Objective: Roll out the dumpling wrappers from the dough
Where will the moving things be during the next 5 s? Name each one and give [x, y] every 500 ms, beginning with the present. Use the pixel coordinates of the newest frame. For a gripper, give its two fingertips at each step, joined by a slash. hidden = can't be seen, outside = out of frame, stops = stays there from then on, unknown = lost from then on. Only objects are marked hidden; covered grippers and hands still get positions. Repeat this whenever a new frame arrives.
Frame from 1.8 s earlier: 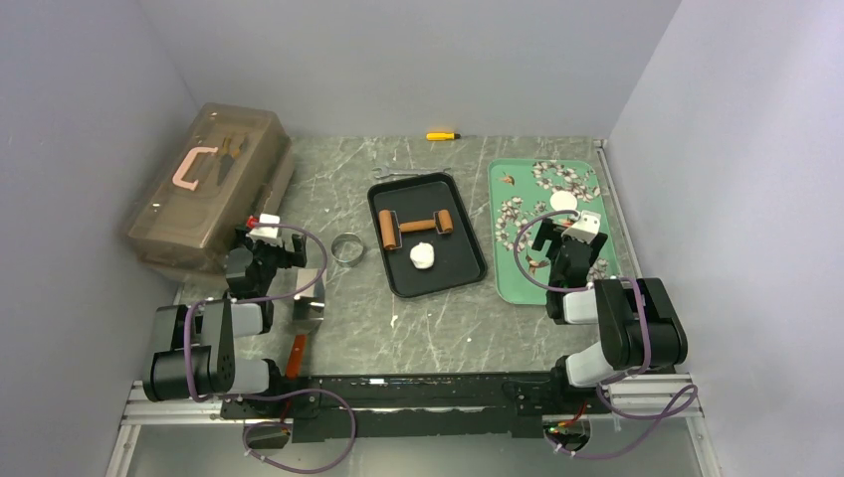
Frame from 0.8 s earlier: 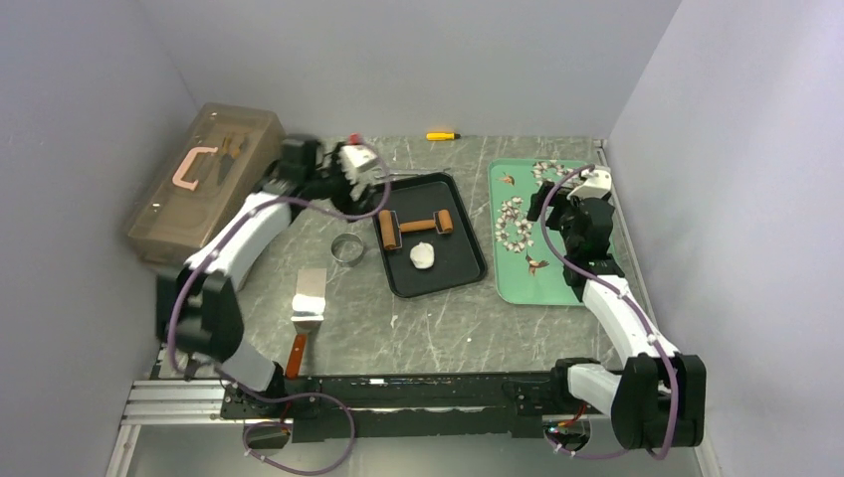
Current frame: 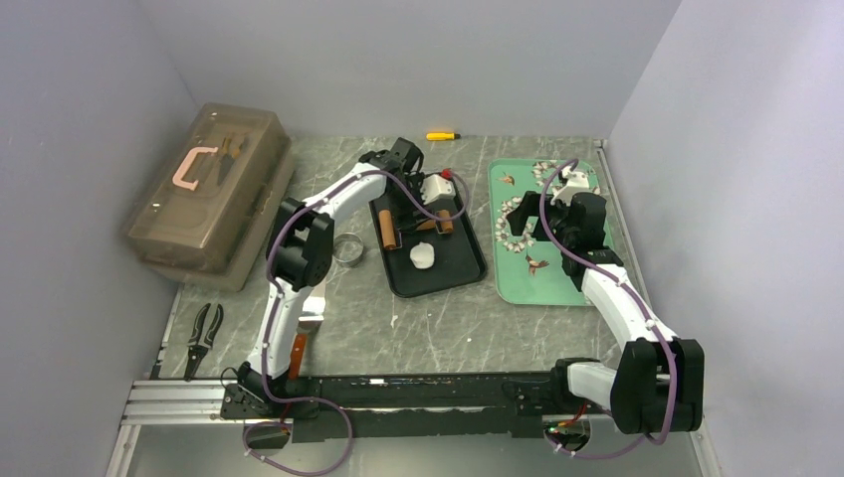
robot's left gripper: [408, 211]/[413, 232] [411, 227]/[412, 236] [411, 223]/[412, 225] [418, 208]/[419, 212] [418, 221]/[418, 224] [417, 225]/[417, 228] [421, 222]/[422, 226] [419, 205]/[423, 229] [420, 210]/[424, 238] [422, 221]/[423, 228] [416, 213]/[417, 220]
robot's right gripper: [509, 214]/[542, 217] [509, 212]/[542, 214] [499, 198]/[527, 205] [443, 205]/[460, 212] [468, 199]/[492, 207] [446, 189]/[467, 199] [428, 205]/[441, 214] [429, 215]/[434, 218] [427, 217]/[432, 220] [428, 212]/[433, 215] [428, 211]/[443, 216]

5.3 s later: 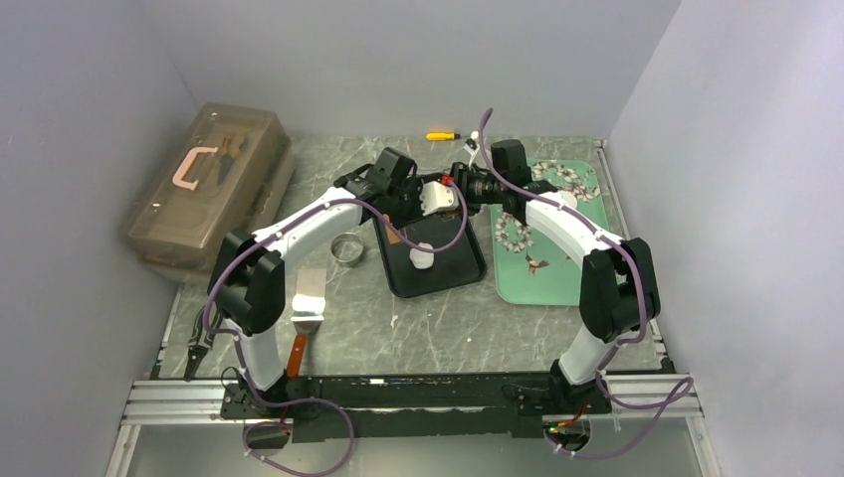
wooden double-ended roller: [421, 220] [427, 223] [432, 228] [432, 236] [431, 245] [428, 252] [422, 256] [416, 259] [420, 266] [423, 270] [425, 271]
robot's left gripper: [418, 215]/[419, 221] [416, 218]/[417, 225] [398, 198]/[407, 216] [366, 233]/[383, 237] [375, 234]/[391, 237] [383, 243]/[387, 243] [391, 239]/[391, 239] [373, 236]/[373, 236] stops
robot's right gripper: [426, 208]/[434, 210] [425, 209]/[432, 210] [434, 217]/[441, 216] [425, 254]/[429, 241] [443, 255]/[445, 242] [437, 263]/[437, 251] [433, 268]/[432, 256] [423, 251]/[424, 239] [426, 275]/[425, 263] [435, 281]/[432, 269] [434, 278]/[432, 266]

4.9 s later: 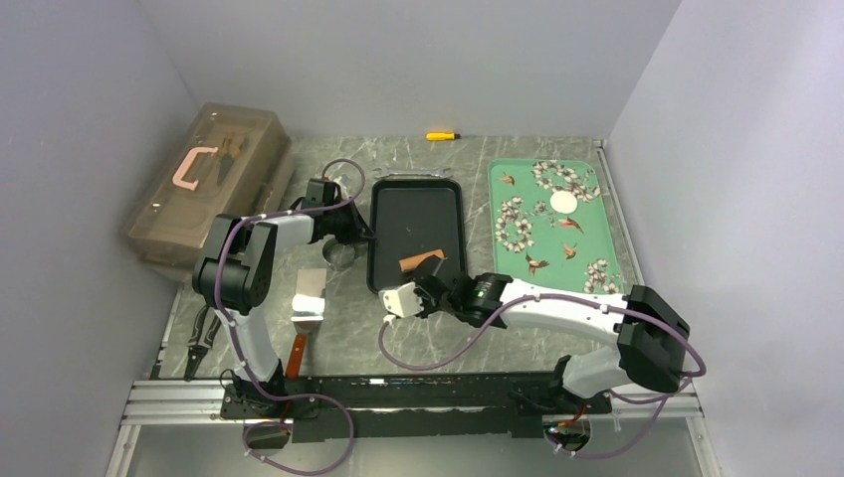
robot's right gripper: [435, 283]/[433, 271] [433, 264]/[432, 253] [431, 264]/[430, 252] [442, 287]/[440, 274] [441, 277]/[439, 265] [438, 263]/[437, 252] [434, 264]/[433, 251] [450, 291]/[448, 279] [446, 277]/[445, 265] [439, 281]/[437, 270] [430, 265]/[429, 252]

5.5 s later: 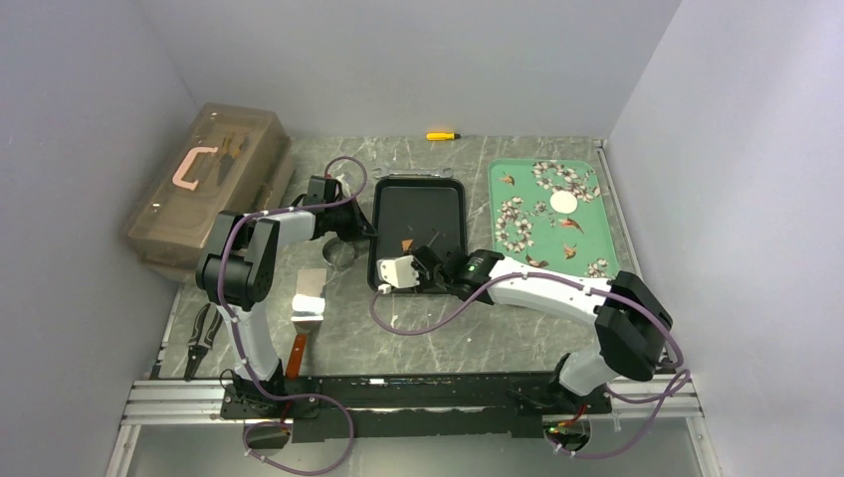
wooden double-ended roller: [426, 254] [431, 263] [434, 257] [431, 243] [433, 247] [433, 247] [431, 240] [431, 237] [431, 241] [431, 238] [431, 246]
robot's right gripper: [437, 263]/[435, 251] [445, 276]/[443, 265] [447, 277]/[444, 265] [440, 244]/[438, 232] [446, 256]/[444, 245] [444, 249]/[442, 238] [443, 245]/[440, 234] [447, 255]/[445, 243] [443, 256]/[441, 244] [443, 242]/[442, 231] [443, 261]/[441, 250]

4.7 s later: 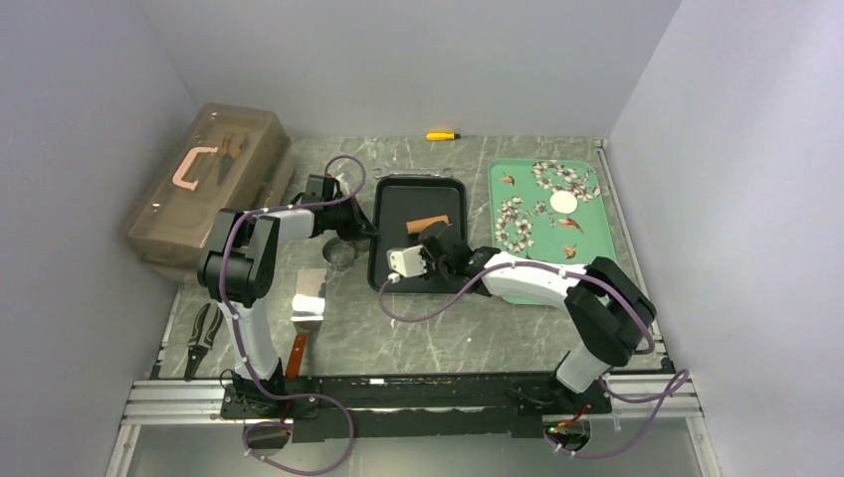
wooden double-ended roller: [431, 237] [430, 242] [428, 235] [428, 240] [428, 256] [432, 261] [432, 253] [434, 253] [436, 258] [435, 257] [434, 251]
robot's right gripper: [444, 251]/[442, 240] [441, 258]/[440, 247] [429, 236]/[428, 225] [430, 251]/[429, 239] [444, 266]/[443, 254] [452, 278]/[450, 266] [450, 242]/[450, 230] [457, 269]/[455, 257] stops

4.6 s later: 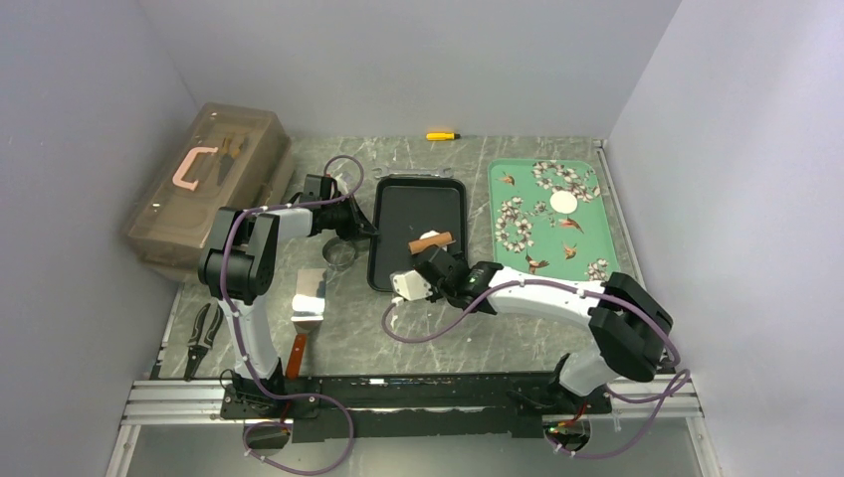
wooden double-ended roller: [435, 254] [433, 251] [431, 247] [431, 255] [427, 260] [428, 267] [433, 275] [432, 274] [438, 275] [435, 266] [425, 255]
robot's right gripper: [456, 268]/[453, 257] [457, 277]/[454, 265] [453, 261]/[451, 250] [458, 278]/[455, 267] [458, 275]/[455, 264] [454, 274]/[451, 262] [459, 281]/[455, 269] [470, 289]/[464, 279] [481, 295]/[474, 284] [474, 285]/[468, 275] [458, 270]/[452, 260]

